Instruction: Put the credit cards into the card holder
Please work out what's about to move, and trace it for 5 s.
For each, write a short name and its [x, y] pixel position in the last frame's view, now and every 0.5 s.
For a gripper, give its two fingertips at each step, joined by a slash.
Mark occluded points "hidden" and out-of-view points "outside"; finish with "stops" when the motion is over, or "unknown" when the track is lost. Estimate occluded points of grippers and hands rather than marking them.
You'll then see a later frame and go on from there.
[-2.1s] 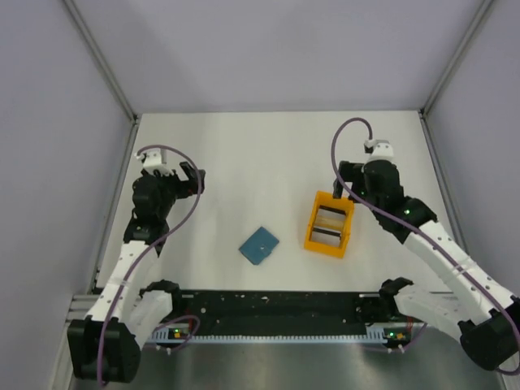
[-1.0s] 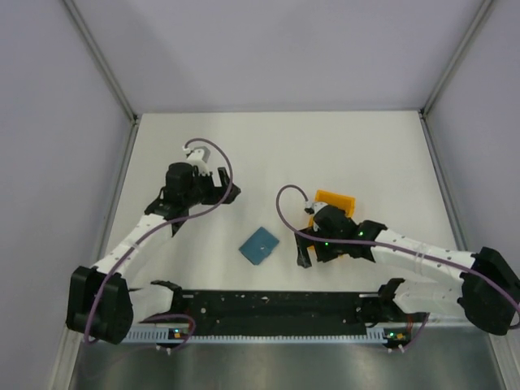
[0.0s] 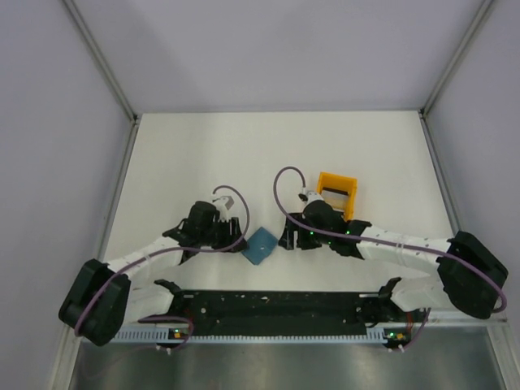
blue card holder: [259, 245] [262, 245] [261, 244] [260, 243] [262, 244] [265, 237] [265, 237] [264, 237] stops
robot's left gripper: [237, 245]/[248, 246] [243, 244]/[255, 244] [252, 239]/[252, 239] [249, 238]/[254, 238] [255, 239]/[255, 239] [257, 227]/[257, 227] [260, 230]/[260, 230] [259, 230]/[259, 230] [257, 231]/[257, 231] stops
robot's right gripper: [280, 243]/[296, 241] [270, 246]/[286, 245] [271, 241]/[280, 240] [269, 239]/[277, 238] [268, 238]/[278, 237] [268, 231]/[278, 226] [269, 240]/[276, 236] [265, 242]/[270, 240] [266, 243]/[266, 243] stops

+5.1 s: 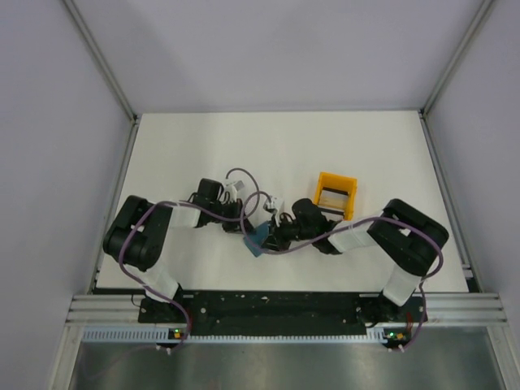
silver credit card with black stripe: [330, 216] [330, 216] [330, 216] [330, 216] [330, 216] [324, 215] [319, 213] [321, 212] [323, 214] stops
robot's left gripper: [255, 232]/[255, 232] [255, 229]/[255, 229] [240, 221]/[255, 221] [238, 212]/[259, 216] [286, 208]/[306, 219] [286, 212]/[307, 221] [281, 204]/[298, 208] [285, 200]/[301, 204] [281, 205]/[297, 207] stops
robot's right gripper: [260, 246]/[260, 245] [261, 254]/[261, 253] [279, 241]/[284, 238] [311, 205]/[325, 204] [349, 195]/[367, 199] [336, 214]/[347, 217] [332, 207]/[344, 207] [322, 202]/[335, 199] [319, 208]/[335, 202] [321, 211]/[335, 203] [330, 203]/[331, 203]

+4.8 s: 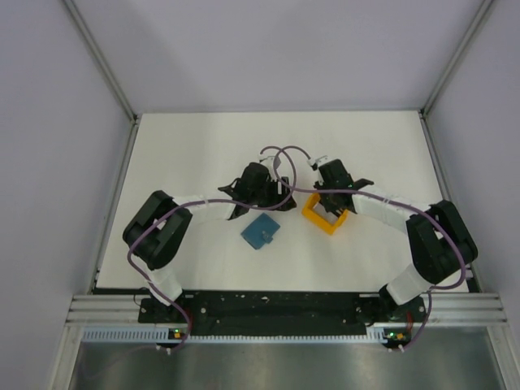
silver credit card with black stripe: [326, 213] [326, 214] [327, 211] [326, 209] [322, 208] [318, 211] [315, 214] stops
robot's right gripper: [329, 205]/[331, 203] [323, 207]/[338, 200] [322, 207]/[338, 199] [330, 200]/[332, 199] [326, 201]/[326, 200] [316, 206]/[319, 204] [311, 212]/[315, 211] [307, 217]/[311, 215] [312, 218]/[314, 217] [312, 217]/[316, 215] [315, 211]/[315, 211]

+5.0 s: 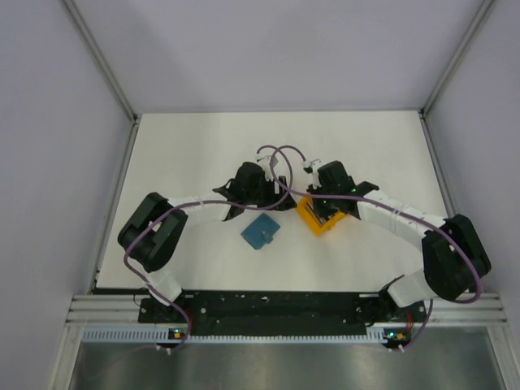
blue card holder: [260, 231] [260, 231] [260, 231] [260, 231] [260, 231] [260, 231] [262, 231] [264, 232] [264, 232] [258, 230] [249, 229]
silver credit card with black stripe: [315, 214] [315, 214] [316, 212] [317, 208] [303, 206] [260, 224] [272, 229] [284, 233] [283, 235] [272, 227] [253, 222]
robot's left gripper: [280, 203]/[295, 204] [280, 203]/[296, 204] [278, 202]/[295, 203] [266, 193]/[288, 193] [217, 204]/[241, 198] [203, 210]/[228, 203] [212, 214]/[236, 210] [227, 215]/[250, 215] [234, 220]/[253, 221] [231, 216]/[250, 216] [215, 208]/[236, 206]
robot's right gripper: [315, 211]/[315, 211] [313, 214]/[315, 213] [317, 201]/[317, 201] [325, 192]/[325, 192] [301, 199]/[301, 199] [262, 221]/[262, 221] [274, 231]/[274, 231] [287, 231]/[287, 231] [286, 233]/[286, 233] [276, 225]/[276, 225] [256, 221]/[256, 221]

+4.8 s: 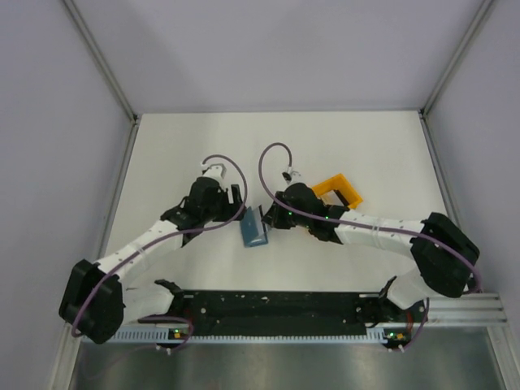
blue card holder: [254, 227] [244, 230] [240, 231] [239, 232] [239, 232] [239, 232] [239, 232] [235, 234] [229, 238] [220, 243] [215, 247]
silver credit card with black stripe: [259, 221] [246, 223] [248, 220] [253, 215] [253, 220] [256, 221] [255, 224] [246, 228] [236, 232] [227, 237] [223, 240]
robot's left gripper: [224, 209]/[244, 209] [210, 215]/[231, 211] [203, 218]/[222, 213] [204, 226]/[224, 220] [208, 229]/[228, 224] [210, 230]/[229, 226] [211, 230]/[228, 226] [207, 226]/[225, 221] [198, 225]/[216, 218] [193, 229]/[211, 221] [200, 231]/[212, 225]
robot's right gripper: [264, 218]/[264, 218] [250, 223]/[250, 223] [238, 226]/[238, 226] [257, 213]/[257, 213] [256, 217]/[256, 217] [260, 220]/[260, 220] [257, 224]/[257, 224] [247, 227]/[247, 227] [235, 228]/[235, 228] [227, 236]/[227, 236] [226, 237]/[226, 237]

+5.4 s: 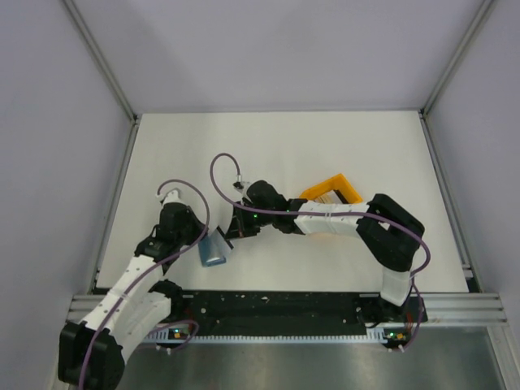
blue card holder: [212, 249] [231, 242] [244, 238] stops
silver credit card with black stripe: [222, 241] [233, 238] [258, 227] [260, 227] [257, 230] [252, 234] [247, 229] [260, 219] [264, 223] [267, 227] [260, 226]
robot's left gripper: [205, 228]/[205, 228] [219, 219]/[219, 219] [238, 214]/[238, 214] [219, 223]/[219, 223] [215, 234]/[215, 234] [218, 230]/[218, 230] stops
robot's right gripper: [225, 238]/[225, 238] [235, 236]/[235, 236] [269, 222]/[269, 222] [264, 224]/[264, 224] [261, 223]/[261, 223] [251, 234]/[251, 234] [247, 229]/[247, 229] [265, 217]/[265, 217] [270, 222]/[270, 222] [270, 224]/[270, 224] [262, 225]/[262, 225]

